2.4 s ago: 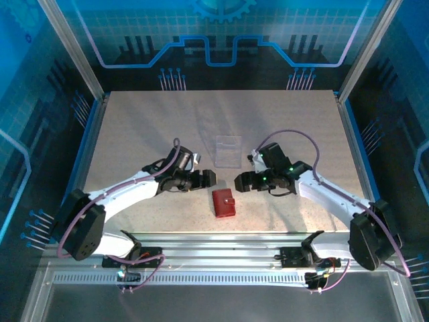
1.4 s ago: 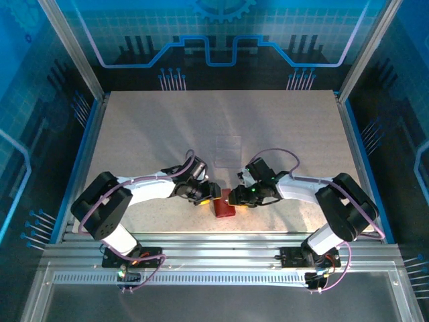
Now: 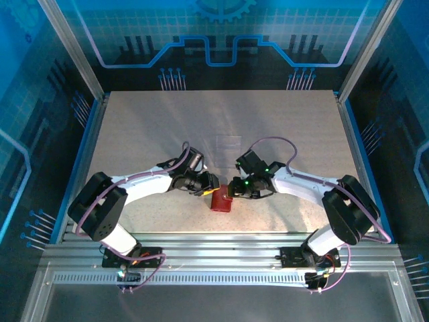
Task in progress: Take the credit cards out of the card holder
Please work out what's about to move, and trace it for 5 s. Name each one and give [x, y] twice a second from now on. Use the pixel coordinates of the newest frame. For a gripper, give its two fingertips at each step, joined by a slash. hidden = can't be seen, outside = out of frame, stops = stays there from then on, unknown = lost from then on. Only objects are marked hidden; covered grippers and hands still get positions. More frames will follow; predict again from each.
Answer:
robot's left gripper: [213, 190]/[218, 188] [214, 197]/[218, 195] [217, 198]/[217, 198] [216, 198]/[216, 198] [216, 198]/[216, 198] [215, 198]/[215, 198] [214, 198]/[214, 198] [211, 198]/[212, 198] [211, 194]/[214, 192] [213, 193]/[218, 190] [210, 187]/[216, 184]
robot's right gripper: [230, 194]/[237, 195] [229, 194]/[236, 195] [224, 196]/[231, 197] [224, 197]/[230, 198] [225, 197]/[230, 198] [227, 196]/[227, 196] [232, 197]/[232, 197] [241, 199]/[242, 199] [239, 200]/[243, 201] [240, 199]/[240, 199] [237, 190]/[237, 190]

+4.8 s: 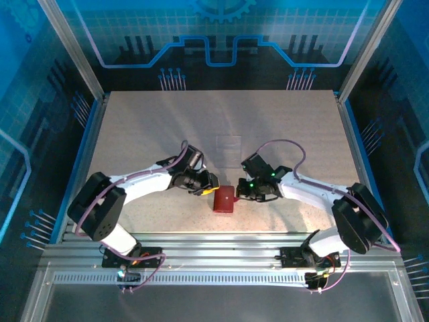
red card holder: [224, 199] [224, 194] [214, 193] [214, 193] [214, 194] [216, 195] [219, 195] stops
robot's left gripper: [212, 190]/[218, 187] [206, 185]/[212, 181] [200, 183]/[206, 179] [198, 183]/[203, 179] [206, 190]/[211, 186] [220, 191]/[224, 188] [227, 195]/[231, 192] [232, 196]/[236, 194] [231, 198]/[235, 196] [231, 198]/[234, 196] [227, 196]/[230, 194]
robot's right gripper: [239, 195]/[239, 195] [234, 185]/[234, 185] [223, 184]/[223, 184] [214, 185]/[214, 185] [229, 186]/[229, 186] [244, 191]/[244, 191] [247, 193]/[247, 193] [248, 193]/[251, 194] [241, 182]/[246, 183] [235, 189]/[238, 190] [233, 190]/[235, 191]

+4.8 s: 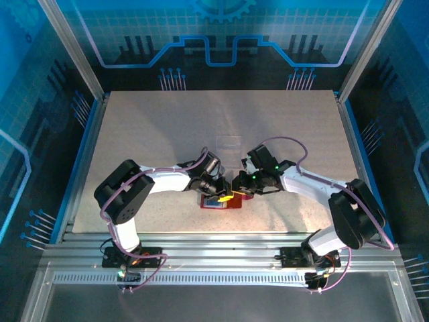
robot's left gripper: [230, 198]/[233, 197] [225, 188]/[228, 186] [217, 191]/[220, 190] [213, 197]/[214, 196] [212, 196]/[214, 195] stops
robot's right gripper: [233, 190]/[235, 191] [234, 192]/[237, 192] [237, 194]/[239, 195] [239, 198]/[240, 198] [235, 191]/[237, 192] [227, 190]/[230, 191] [223, 193]/[226, 194] [219, 196]/[222, 197] stops

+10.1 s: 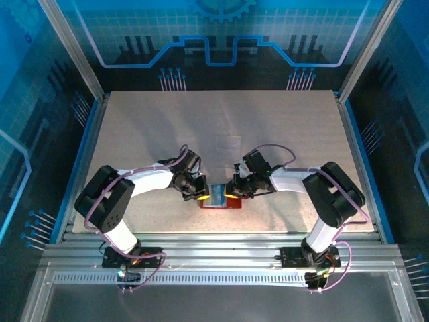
blue credit card: [219, 195] [225, 195] [229, 191] [229, 170] [231, 160] [229, 150] [230, 156] [231, 159] stops
robot's left gripper: [208, 196]/[208, 196] [206, 197]/[206, 197] [204, 195]/[205, 194] [199, 188]/[202, 186] [191, 191]/[196, 189] [186, 191]/[191, 189] [185, 190]/[189, 188] [185, 190]/[189, 188] [185, 191]/[190, 188] [190, 190]/[194, 188] [198, 191]/[201, 190]
robot's right gripper: [225, 194]/[226, 194] [232, 194]/[232, 194] [233, 189]/[233, 189] [234, 169]/[234, 169] [235, 158]/[235, 158] [231, 147]/[231, 147] [231, 153]/[231, 153] [232, 159]/[233, 159] [232, 156]/[232, 152] [229, 149]/[232, 144] [232, 161]/[236, 159]

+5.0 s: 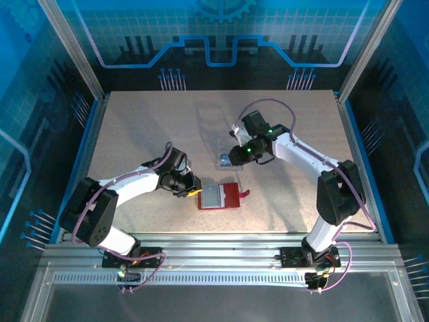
robot's right gripper: [232, 161]/[236, 159] [222, 182]/[226, 183] [215, 189]/[218, 190] [213, 195]/[217, 195] [211, 194]/[215, 195] [211, 195]/[216, 196] [212, 195]/[217, 196] [213, 195]/[218, 196] [215, 196]/[220, 197] stops

